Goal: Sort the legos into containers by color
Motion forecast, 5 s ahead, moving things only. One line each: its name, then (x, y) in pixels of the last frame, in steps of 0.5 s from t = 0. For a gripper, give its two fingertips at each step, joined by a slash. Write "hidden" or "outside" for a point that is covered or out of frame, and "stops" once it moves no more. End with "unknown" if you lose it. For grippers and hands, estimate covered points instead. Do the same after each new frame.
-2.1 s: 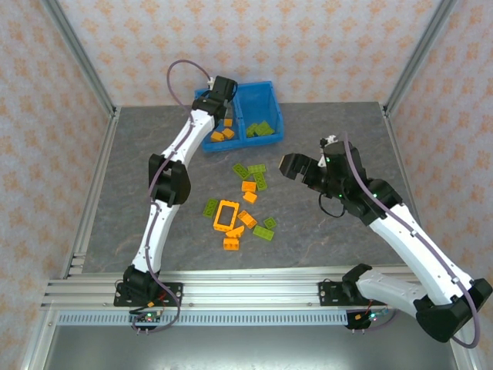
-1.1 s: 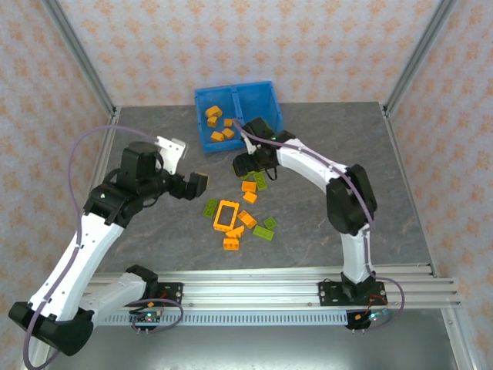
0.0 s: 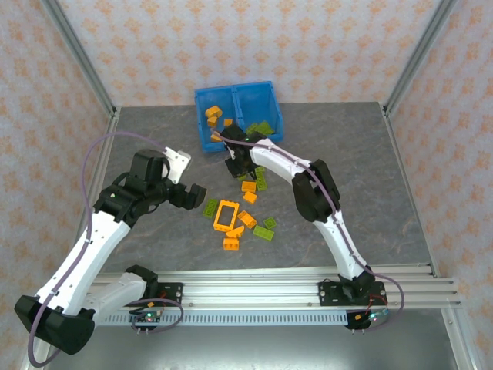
green 2x4 lego brick: (240, 173) hidden hidden (249, 123) stops
green 2x4 lego brick: (260, 181) (260, 181) (260, 181) (260, 181) (260, 181) (260, 181) (265, 179) (270, 177) hidden (253, 116) (253, 116)
robot's left gripper: (176, 176)/(202, 189) (183, 177)/(207, 193) (181, 178)/(205, 197) (182, 179)/(206, 198) (184, 179)/(207, 198) (183, 178)/(206, 197) (183, 178)/(206, 197) (184, 179)/(207, 199) (185, 179)/(207, 200) (183, 179)/(206, 199) (179, 175)/(205, 186)
robot's right gripper: (237, 173)/(242, 170) (244, 137)/(250, 136) (254, 109)/(259, 110) (254, 114)/(263, 115) (262, 158)/(281, 158) (253, 180)/(272, 179) (259, 179)/(266, 179) (267, 146)/(274, 146) (255, 100)/(262, 100) (246, 102)/(260, 103) (254, 88)/(277, 90)

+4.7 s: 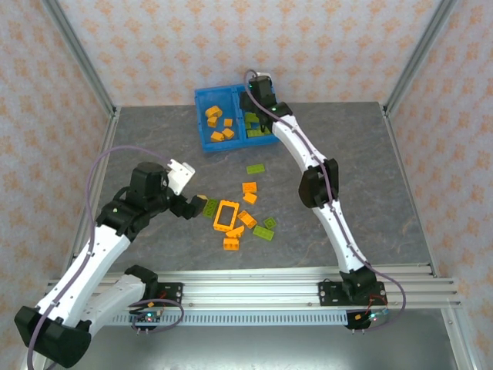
orange square lego brick: (250, 187) (250, 187) (250, 187) (250, 187) hidden hidden hidden hidden (216, 128) stops
robot's left gripper: (180, 178)/(204, 197) (188, 171)/(216, 177) (230, 183)/(257, 182) (242, 186)/(261, 184) (245, 185)/(256, 184) (217, 127)/(229, 125) (213, 113)/(223, 110) (210, 113)/(226, 110) (193, 98)/(217, 93) (179, 172)/(206, 182) (174, 191)/(200, 203)
robot's right gripper: (245, 97)/(262, 98) (271, 95)/(301, 96) (294, 153)/(323, 156) (294, 180)/(320, 184) (292, 183)/(317, 188) (292, 184)/(317, 188) (292, 183)/(317, 189) (292, 183)/(317, 189) (277, 195)/(304, 192) (254, 205)/(272, 191) (250, 205)/(260, 196)

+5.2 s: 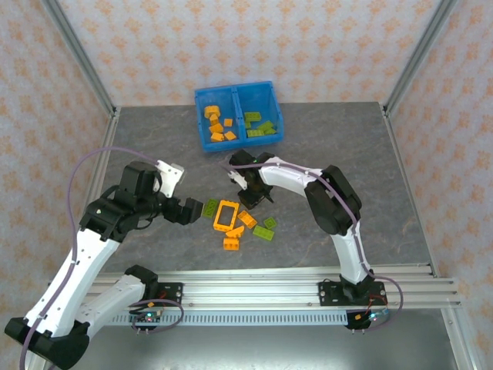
green 2x4 lego brick: (210, 207) (210, 207) (210, 207) (210, 207) (210, 207) (210, 207) (210, 207) hidden hidden (235, 114) (258, 103)
robot's left gripper: (175, 192)/(200, 204) (176, 189)/(201, 202) (154, 186)/(185, 194) (155, 185)/(185, 192) (154, 185)/(184, 192) (166, 190)/(193, 190) (189, 210)/(207, 210) (201, 211)/(216, 211) (208, 209)/(213, 209) (222, 137)/(228, 137) (257, 100)/(262, 100)
robot's right gripper: (250, 204)/(257, 198) (245, 187)/(250, 183) (212, 135)/(218, 135) (211, 137)/(216, 137) (210, 128)/(223, 130) (228, 114)/(254, 114) (253, 158)/(279, 153) (253, 173)/(278, 167) (254, 175)/(278, 169) (255, 184)/(279, 179) (275, 174)/(302, 172)

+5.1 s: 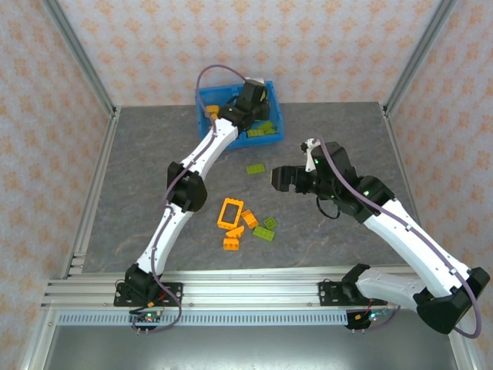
green 2x4 lego brick: (263, 100) (265, 124) stops
orange lego window frame: (230, 214) (230, 214) (230, 213) (231, 213) (231, 213) (232, 211) (230, 180) (220, 111) (216, 116) (215, 120) (215, 121)
robot's left gripper: (258, 105)/(263, 105) (256, 106)/(268, 106) (231, 107)/(245, 107) (208, 200)/(219, 201) (221, 206)/(228, 206) (224, 209)/(227, 209) (222, 175)/(224, 176) (209, 109)/(211, 109) (206, 112)/(213, 112) (203, 103)/(214, 102) (189, 146)/(214, 154)
robot's right gripper: (276, 174)/(304, 173) (278, 174)/(307, 173) (280, 174)/(309, 174) (272, 175)/(299, 175) (269, 182)/(296, 180) (261, 194)/(286, 191) (262, 194)/(287, 190) (264, 191)/(289, 188) (266, 192)/(292, 189) (269, 188)/(295, 187) (250, 170)/(276, 167)

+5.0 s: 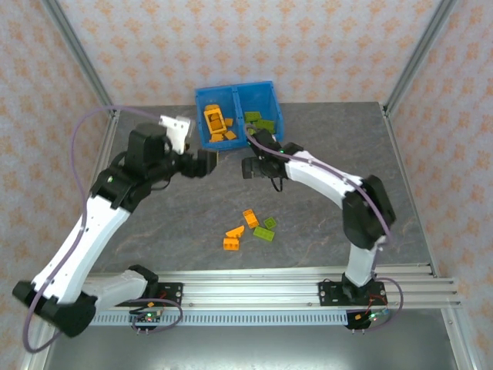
green 2x4 lego brick: (256, 169) hidden (254, 169) (235, 167) (195, 162) (182, 165) (182, 166) (181, 167) (182, 169) hidden hidden
robot's left gripper: (189, 145)/(214, 152) (186, 195)/(207, 216) (192, 197)/(211, 218) (194, 197)/(212, 218) (191, 195)/(211, 216) (163, 177)/(190, 170) (173, 166)/(188, 158) (173, 171)/(187, 163) (178, 170)/(184, 166) (219, 117)/(226, 114) (251, 120)/(257, 119)
robot's right gripper: (250, 170)/(277, 168) (243, 172)/(267, 168) (247, 170)/(261, 168) (249, 154)/(263, 153) (254, 112)/(266, 114) (260, 128)/(285, 132) (280, 139)/(310, 144) (280, 141)/(310, 145) (281, 141)/(310, 146) (270, 150)/(297, 154) (277, 156)/(303, 160)

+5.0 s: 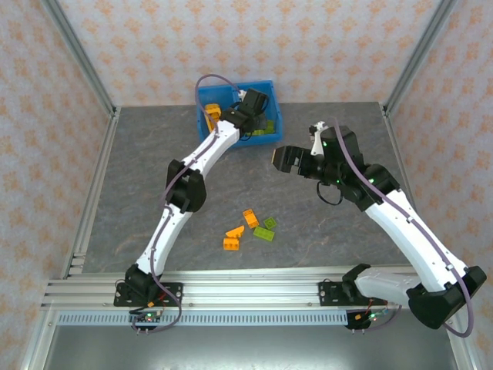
small green square lego brick: (270, 223) (270, 223) (270, 223) (270, 222) (269, 222) hidden hidden (248, 122) (247, 128) stops
robot's left gripper: (251, 119)/(258, 119) (248, 112)/(263, 109) (207, 105)/(229, 103) (203, 172)/(227, 182) (206, 178)/(227, 194) (205, 181)/(225, 200) (194, 182)/(217, 193) (189, 183)/(214, 188) (189, 184)/(214, 190) (193, 182)/(218, 190) (196, 179)/(221, 186)
robot's right gripper: (277, 156)/(303, 160) (277, 159)/(303, 164) (268, 195)/(295, 192) (264, 224)/(284, 217) (268, 222)/(275, 220) (272, 177)/(280, 177) (260, 119)/(267, 121) (249, 112)/(257, 114) (247, 102)/(263, 107) (281, 162)/(309, 166) (265, 225)/(294, 221)

